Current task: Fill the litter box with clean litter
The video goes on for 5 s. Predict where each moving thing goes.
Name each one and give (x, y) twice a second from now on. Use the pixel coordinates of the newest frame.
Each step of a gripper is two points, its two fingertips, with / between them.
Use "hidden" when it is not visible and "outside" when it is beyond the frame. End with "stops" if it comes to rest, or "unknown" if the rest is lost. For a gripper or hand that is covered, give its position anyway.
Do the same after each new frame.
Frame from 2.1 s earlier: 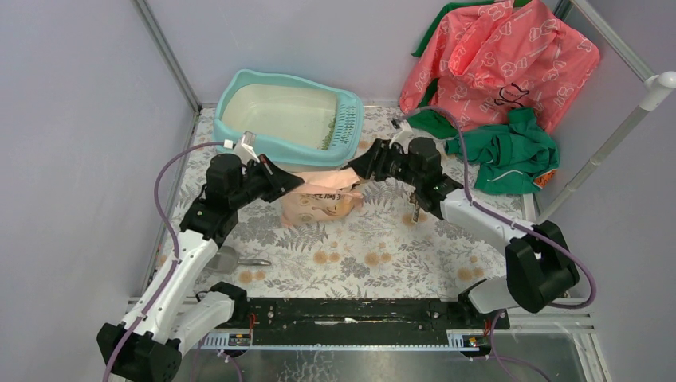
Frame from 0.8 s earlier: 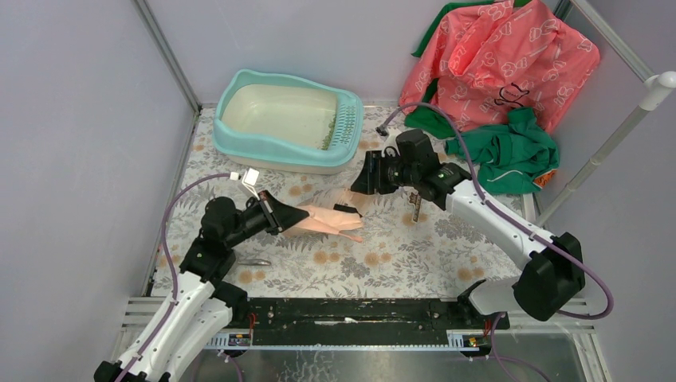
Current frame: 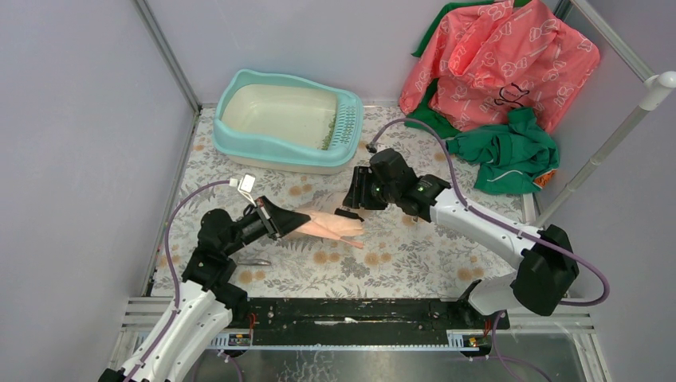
peach litter bag: (325, 221) (325, 223) (312, 202) (328, 210) (344, 221) (359, 241) (358, 240) (350, 230) (342, 227) (335, 225) (341, 228)
robot's left gripper: (311, 216)/(311, 216) (314, 214)/(314, 214) (307, 183)/(308, 183) (304, 213)/(312, 215) (301, 206)/(309, 208) (341, 240)/(349, 241) (351, 249)/(358, 252) (335, 238)/(344, 241) (312, 231)/(324, 233) (275, 229)/(290, 225) (274, 231)/(290, 226)
robot's right gripper: (344, 202)/(357, 203) (344, 200)/(344, 200) (321, 169)/(321, 169) (348, 196)/(348, 196) (367, 214)/(367, 214) (378, 230)/(379, 230) (369, 234)/(374, 236) (359, 223)/(359, 223) (351, 213)/(351, 213) (333, 197)/(333, 197) (344, 193)/(346, 193)

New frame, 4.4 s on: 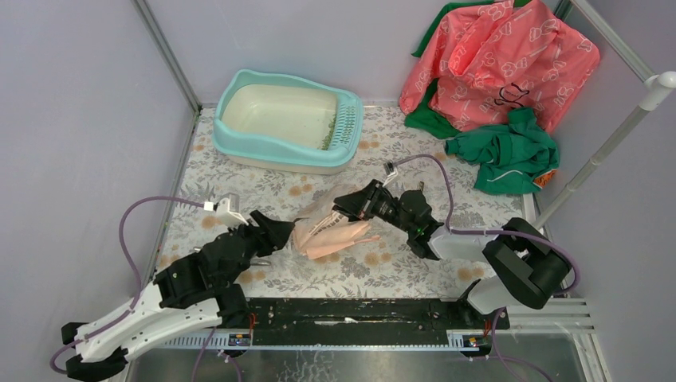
peach litter bag: (334, 225) (340, 227) (346, 230) (350, 240) stops
robot's left gripper: (278, 228)/(293, 224) (273, 231)/(289, 226) (282, 226)/(302, 223) (269, 183)/(300, 178) (228, 162)/(259, 150) (237, 194)/(262, 181) stops
robot's right gripper: (335, 199)/(335, 199) (339, 194)/(340, 194) (367, 192)/(377, 192) (362, 199)/(376, 198) (290, 222)/(304, 219) (261, 246)/(275, 241) (259, 261)/(272, 255) (253, 272)/(265, 267) (249, 271)/(251, 270) (244, 272)/(253, 271) (246, 277)/(255, 276)

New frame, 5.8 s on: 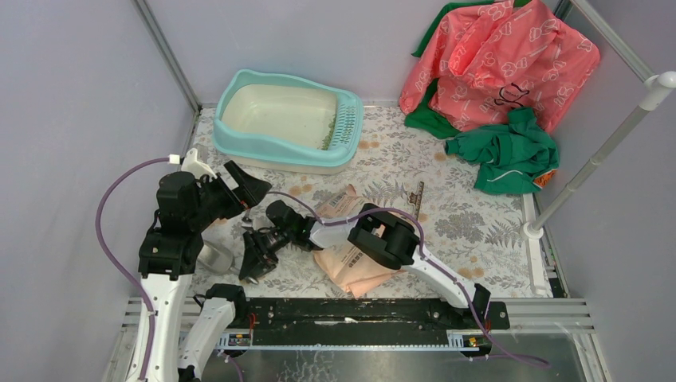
metal scoop: (222, 261) (226, 243) (236, 229) (271, 232) (307, 234) (304, 238) (305, 238) (308, 235) (312, 232) (321, 229) (330, 197)
robot's left gripper: (246, 195)/(270, 184) (247, 194)/(270, 183) (243, 181)/(267, 171) (256, 185)/(277, 176) (266, 191)/(285, 185) (279, 201)/(294, 200) (291, 207)/(300, 208) (296, 210)/(300, 210) (301, 212)/(302, 213) (303, 210)/(303, 210) (310, 185)/(310, 185)
robot's right gripper: (240, 279)/(246, 282) (243, 279)/(245, 280) (263, 238)/(264, 239) (318, 234)/(319, 234) (343, 256)/(344, 256) (345, 260)/(345, 259) (348, 259)/(348, 258) (353, 255)/(353, 255) (355, 256)/(355, 256) (355, 235)/(355, 234) (379, 197)/(388, 203)

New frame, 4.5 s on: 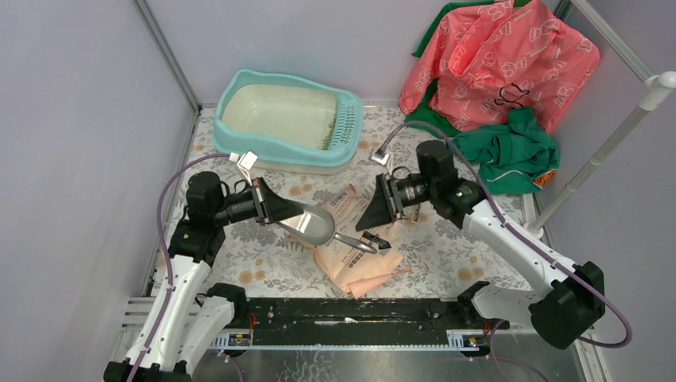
metal scoop: (321, 229) (331, 195) (344, 201) (349, 202) (342, 197) (342, 197) (340, 198) stops
robot's left gripper: (304, 208)/(304, 208) (311, 184)/(311, 184) (334, 192)/(334, 192) (322, 188)/(322, 188) (322, 192)/(322, 192) stops
robot's right gripper: (356, 227)/(357, 227) (380, 200)/(390, 207) (397, 203)/(409, 212) (409, 195)/(413, 212) (405, 179)/(404, 193) (379, 186)/(382, 197) (367, 190)/(371, 198) (363, 193)/(368, 201) (362, 194)/(365, 199) stops

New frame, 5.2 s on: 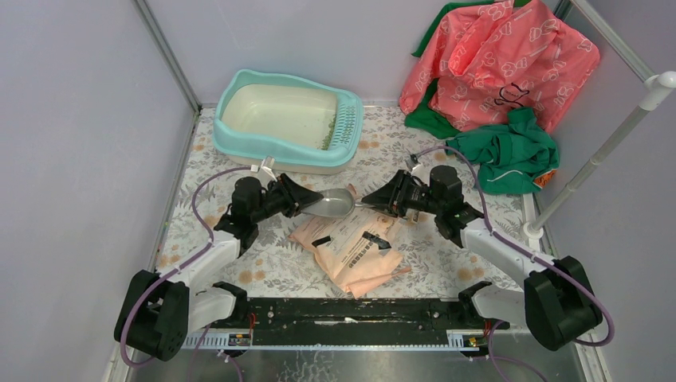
peach litter bag: (350, 241) (350, 241) (350, 241) (350, 241) (350, 241) (351, 240) (345, 233) (338, 225) (331, 217) (316, 210) (307, 215)
metal scoop: (341, 204) (382, 197) (402, 231) (426, 247) (424, 236) (410, 231) hidden hidden hidden hidden hidden
robot's left gripper: (320, 197)/(323, 194) (311, 183)/(315, 178) (304, 184)/(310, 178) (304, 186)/(309, 181) (301, 188)/(306, 183) (300, 188)/(305, 183) (298, 188)/(303, 183) (296, 188)/(301, 183) (291, 187)/(296, 182) (275, 182)/(280, 176) (270, 182)/(275, 176)
robot's right gripper: (362, 200)/(364, 203) (408, 199)/(410, 203) (428, 231)/(432, 234) (446, 247)/(452, 251) (441, 235)/(446, 239) (421, 231)/(425, 234) (404, 223)/(407, 227) (384, 208)/(386, 211) (368, 206)/(369, 209) (345, 200)/(346, 203) (344, 199)/(346, 202)

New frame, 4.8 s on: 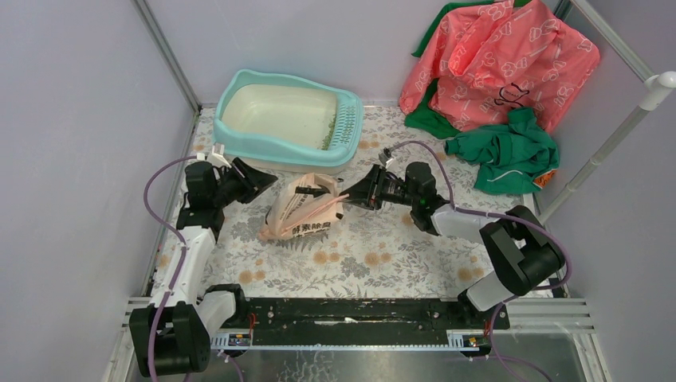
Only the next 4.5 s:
peach litter bag: (304, 208) (314, 230) (325, 231) (337, 232) (337, 232) (336, 230) (330, 227) (318, 223) stops
metal scoop: hidden (344, 213) (357, 214) (369, 214) hidden hidden hidden hidden hidden (343, 219)
robot's left gripper: (270, 181)/(275, 176) (270, 182)/(276, 176) (271, 184)/(276, 178) (271, 187)/(276, 182) (269, 200)/(276, 193) (272, 213)/(279, 205) (280, 218)/(287, 211) (278, 215)/(286, 208) (274, 212)/(282, 205) (275, 210)/(282, 203)
robot's right gripper: (340, 195)/(341, 197) (360, 212)/(364, 214) (383, 224)/(388, 226) (381, 212)/(385, 214) (374, 211)/(378, 214) (362, 210)/(366, 212) (353, 210)/(356, 213) (337, 209)/(339, 213) (331, 207)/(332, 210) (350, 212)/(351, 216)

